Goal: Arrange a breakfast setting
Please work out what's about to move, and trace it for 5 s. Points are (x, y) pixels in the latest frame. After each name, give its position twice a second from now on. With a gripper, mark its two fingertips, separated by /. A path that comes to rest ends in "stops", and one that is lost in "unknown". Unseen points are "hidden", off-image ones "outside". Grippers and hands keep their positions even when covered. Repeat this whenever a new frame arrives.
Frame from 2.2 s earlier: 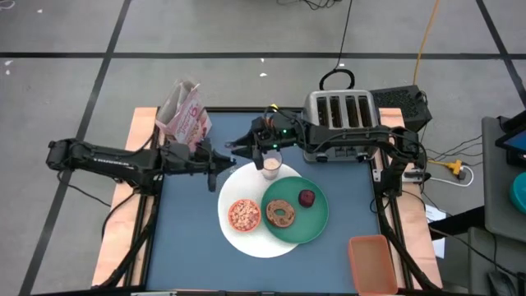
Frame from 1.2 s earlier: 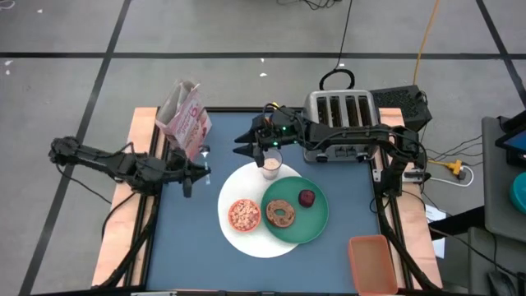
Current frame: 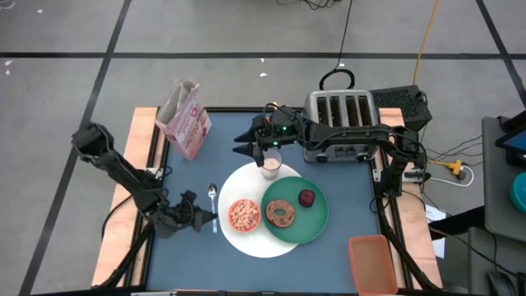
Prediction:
robot's left gripper: (217, 215)/(218, 216) (220, 216)/(221, 217) (219, 220)/(220, 219) (219, 218)/(220, 217) (217, 217)/(221, 215) (217, 218)/(221, 216) (217, 219)/(221, 217) (220, 220)/(224, 218) (228, 218)/(231, 217) (230, 201)/(230, 202) (220, 163)/(220, 170)
robot's right gripper: (233, 147)/(235, 139) (233, 147)/(235, 139) (233, 147)/(235, 139) (233, 147)/(235, 139) (233, 147)/(235, 139) (233, 147)/(235, 139) (233, 147)/(235, 139) (233, 147)/(235, 139) (233, 147)/(235, 139) (236, 148)/(236, 140) (260, 137)/(258, 126)

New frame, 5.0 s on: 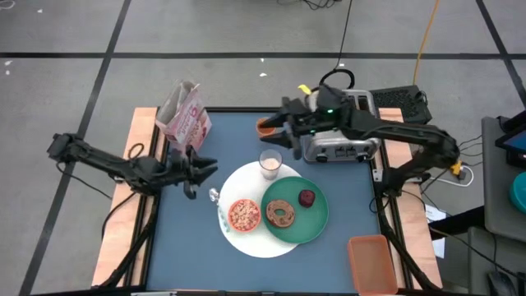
robot's left gripper: (220, 163)/(220, 170) (204, 151)/(205, 158) (195, 149)/(197, 155) (193, 151)/(195, 157) (202, 156)/(204, 163) (204, 164)/(205, 172) stops
robot's right gripper: (260, 137)/(258, 126) (301, 128)/(299, 121) (339, 126)/(338, 126) (357, 137)/(357, 137) (360, 142)/(360, 142) (345, 151)/(345, 150) (343, 162)/(343, 162) (345, 158)/(345, 157) (337, 158)/(337, 158) (333, 158)/(333, 158) (329, 164)/(329, 164)

